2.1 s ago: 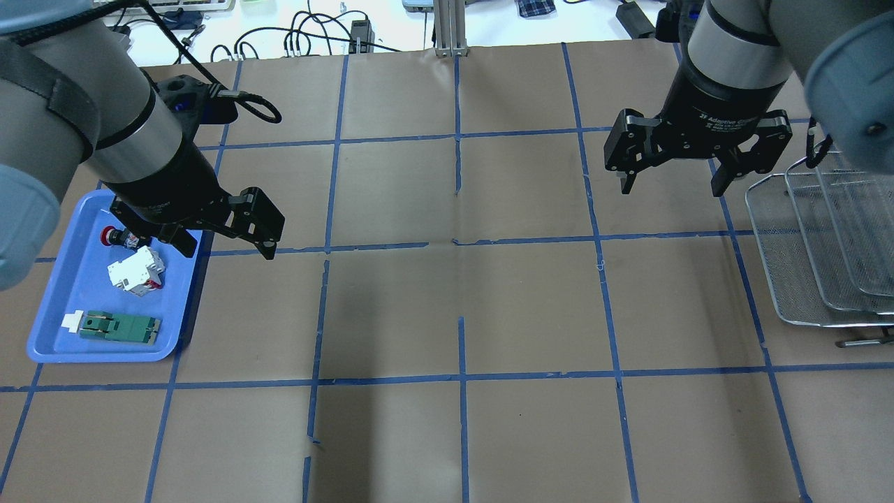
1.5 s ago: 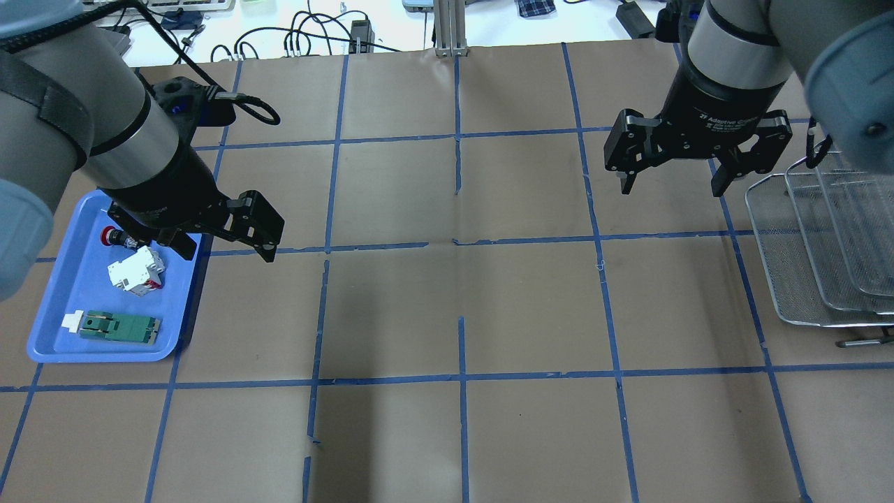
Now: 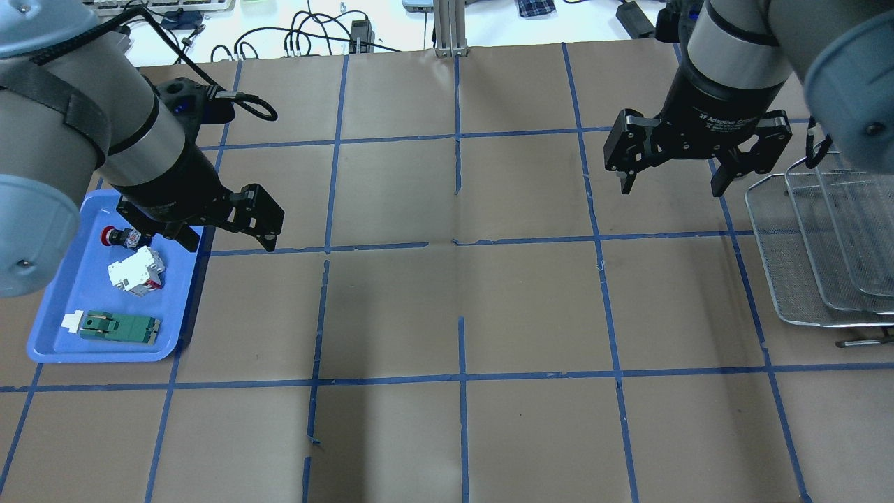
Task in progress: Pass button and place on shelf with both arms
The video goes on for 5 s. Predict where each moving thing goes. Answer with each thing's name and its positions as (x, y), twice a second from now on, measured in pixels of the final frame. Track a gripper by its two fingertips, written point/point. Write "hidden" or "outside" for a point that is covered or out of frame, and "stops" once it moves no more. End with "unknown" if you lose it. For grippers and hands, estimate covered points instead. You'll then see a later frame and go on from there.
red-capped push button: (124, 238) (124, 238) (124, 238) (124, 238) (124, 238) (124, 238) (124, 238) (124, 238) (125, 238) (121, 231) (142, 200)
robot's left gripper: (200, 246)/(270, 244) (141, 236)/(210, 218) (79, 241)/(135, 198) (73, 249)/(109, 200) (82, 246)/(109, 200) (85, 236)/(107, 193) (91, 250)/(111, 209) (101, 257)/(120, 218) (113, 250)/(122, 233) (112, 242)/(118, 227) (122, 213)/(129, 197)

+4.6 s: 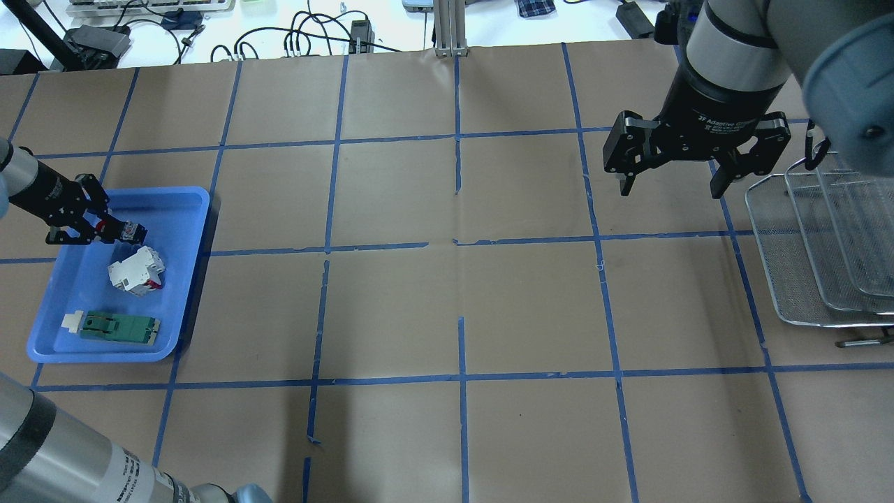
red-capped push button: (120, 231) (144, 196) (248, 164) (328, 159) (400, 161) (455, 161) (471, 157) (480, 158) (487, 170) stops
robot's left gripper: (111, 240)/(117, 225) (128, 209)/(134, 193) (232, 177)/(235, 160) (356, 175)/(357, 158) (415, 182)/(416, 164) (442, 191)/(441, 173) (459, 185)/(458, 168) (469, 183)/(467, 167) (476, 195)/(474, 178) stops
robot's right gripper: (629, 188)/(713, 191) (629, 188)/(713, 191) (629, 188)/(713, 191) (629, 188)/(713, 191) (629, 188)/(713, 191) (629, 188)/(712, 191) (631, 188)/(714, 191) (620, 189)/(699, 196) (576, 189)/(645, 212) (587, 156)/(646, 186) (572, 142)/(618, 174)

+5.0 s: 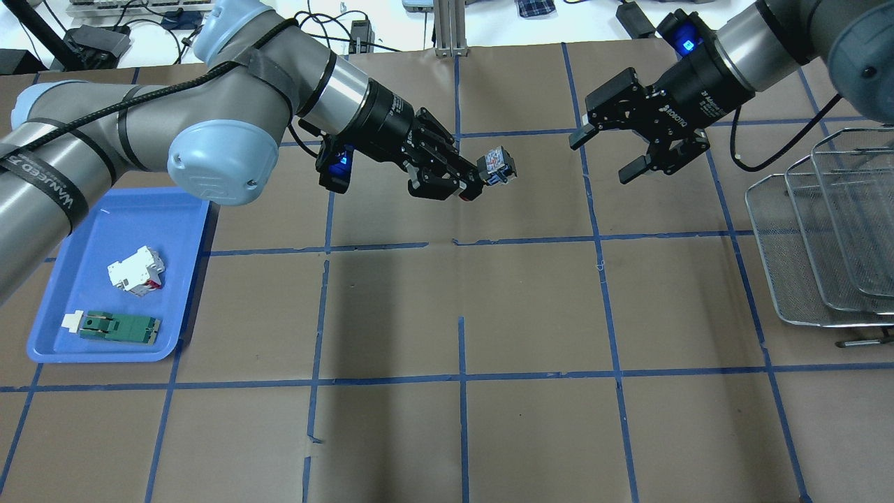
red-capped push button: (490, 169) (507, 168) (522, 166) (521, 165) (519, 164) (518, 166) (527, 164) (591, 162) (719, 170) (839, 178) hidden
robot's left gripper: (478, 195)/(476, 178) (492, 198)/(490, 182) (512, 193)/(508, 177) (513, 192)/(509, 176) (510, 187)/(507, 170) (509, 186)/(506, 169) (504, 194)/(496, 155) (409, 159)/(404, 123) (274, 173)/(291, 134) (174, 180)/(229, 140) (170, 182)/(239, 158)
robot's right gripper: (575, 143)/(622, 175) (539, 129)/(580, 164) (513, 147)/(558, 184) (506, 153)/(553, 190) (510, 155)/(547, 184) (515, 161)/(534, 176) (517, 160)/(534, 174) (579, 153)/(599, 163) (738, 153)/(762, 155) (865, 156)/(891, 155) outside

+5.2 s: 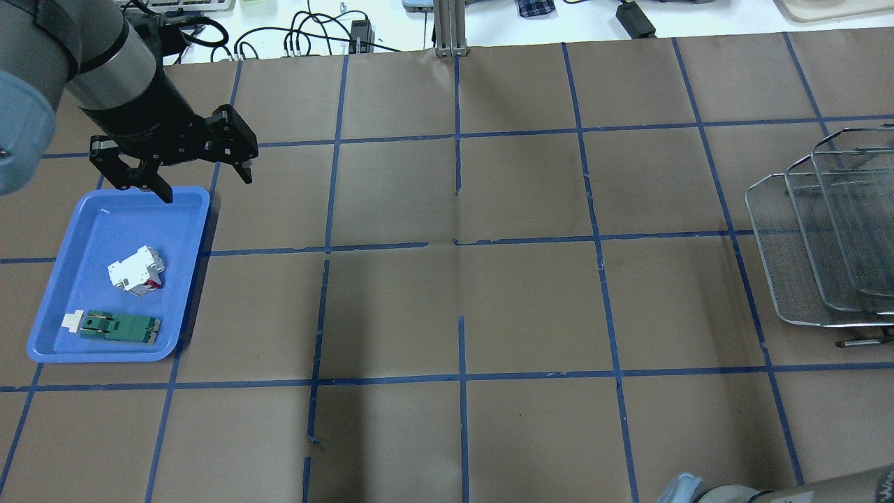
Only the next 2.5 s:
robot's left gripper: (175, 196)/(246, 179) (176, 216)/(248, 211) (177, 217)/(250, 209) (176, 223)/(250, 213) stops
robot's right gripper: outside outside outside (854, 150)/outside (725, 157)/(814, 155) (646, 161)/(735, 166)

